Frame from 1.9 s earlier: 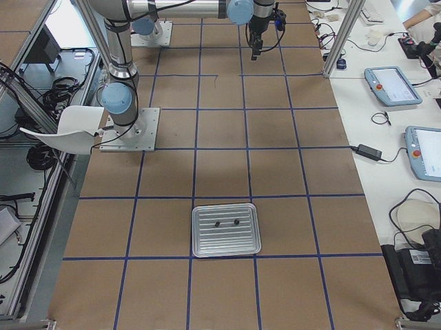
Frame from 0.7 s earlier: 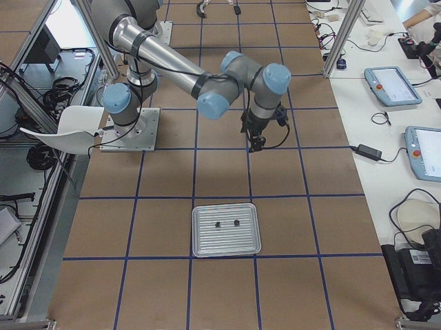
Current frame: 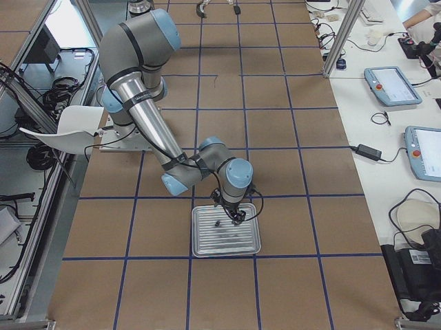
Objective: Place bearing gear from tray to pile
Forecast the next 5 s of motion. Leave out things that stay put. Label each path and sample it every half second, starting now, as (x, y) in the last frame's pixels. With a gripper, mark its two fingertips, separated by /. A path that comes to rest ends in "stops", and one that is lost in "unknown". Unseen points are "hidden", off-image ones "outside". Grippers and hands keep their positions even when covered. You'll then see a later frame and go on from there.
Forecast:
small black bearing gear: (218, 223) hidden hidden hidden hidden hidden (233, 69) hidden hidden hidden hidden
robot's left gripper: outside outside outside outside outside outside outside outside outside (240, 12)/(239, 21) (238, 36)/(236, 45)
robot's right gripper: (218, 205)/(234, 220) (210, 218)/(226, 232) (211, 222)/(221, 231) (213, 226)/(216, 228) (231, 193)/(233, 195) (251, 123)/(252, 125) (238, 77)/(238, 79) (225, 66)/(224, 68) (238, 60)/(237, 68) (253, 88)/(255, 102) (243, 147)/(246, 166)

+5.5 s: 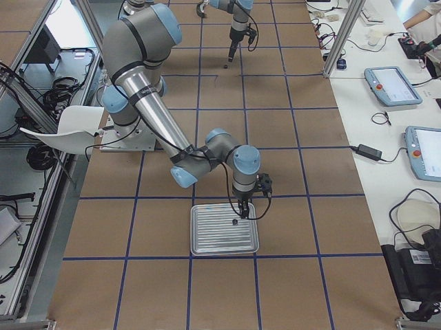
small black bearing gear: (235, 221) hidden hidden hidden hidden hidden hidden (243, 91) (228, 68) stops
robot's left gripper: (232, 51)/(229, 60) (227, 55)/(223, 65) (225, 59)/(222, 67) (226, 61)/(223, 68) (225, 64)/(223, 67) (228, 61)/(227, 64) (241, 39)/(241, 41) (245, 6)/(245, 8) outside (222, 3)/(222, 4) (221, 4)/(221, 5)
robot's right gripper: (239, 198)/(242, 218) (234, 207)/(238, 227) (232, 210)/(236, 228) (233, 213)/(236, 227) (233, 218)/(235, 224) (234, 213)/(236, 218) (250, 154)/(251, 158) (242, 86)/(242, 90) (229, 65)/(229, 68) (230, 64)/(229, 71) (249, 61)/(252, 73)

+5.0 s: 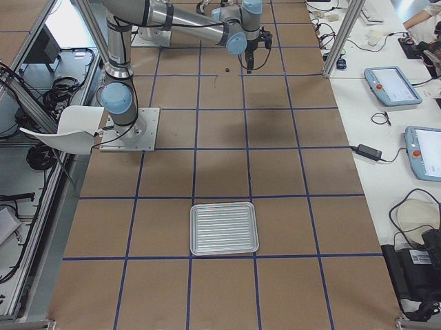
robot's left gripper: (221, 4)/(221, 5) (221, 3)/(222, 6) outside/(232, 4) (248, 10)/(247, 17) (243, 35)/(242, 44) (235, 52)/(233, 62) (231, 59)/(228, 69) (229, 63)/(226, 72) (228, 66)/(226, 72) (227, 68)/(226, 70) (234, 59)/(233, 62)
robot's right gripper: (247, 60)/(249, 73) (253, 54)/(257, 67) (239, 37)/(241, 51) (232, 41)/(234, 55) (236, 44)/(238, 57) stops

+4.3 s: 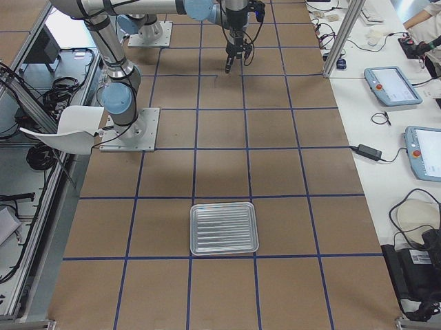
robot's left gripper: (227, 68)/(226, 71) (229, 66)/(228, 69) (242, 45)/(241, 47) (240, 19)/(240, 21) (230, 4)/(230, 6) (224, 5)/(224, 7) (222, 6)/(222, 8) (222, 6)/(222, 9) (224, 1)/(224, 8) outside outside

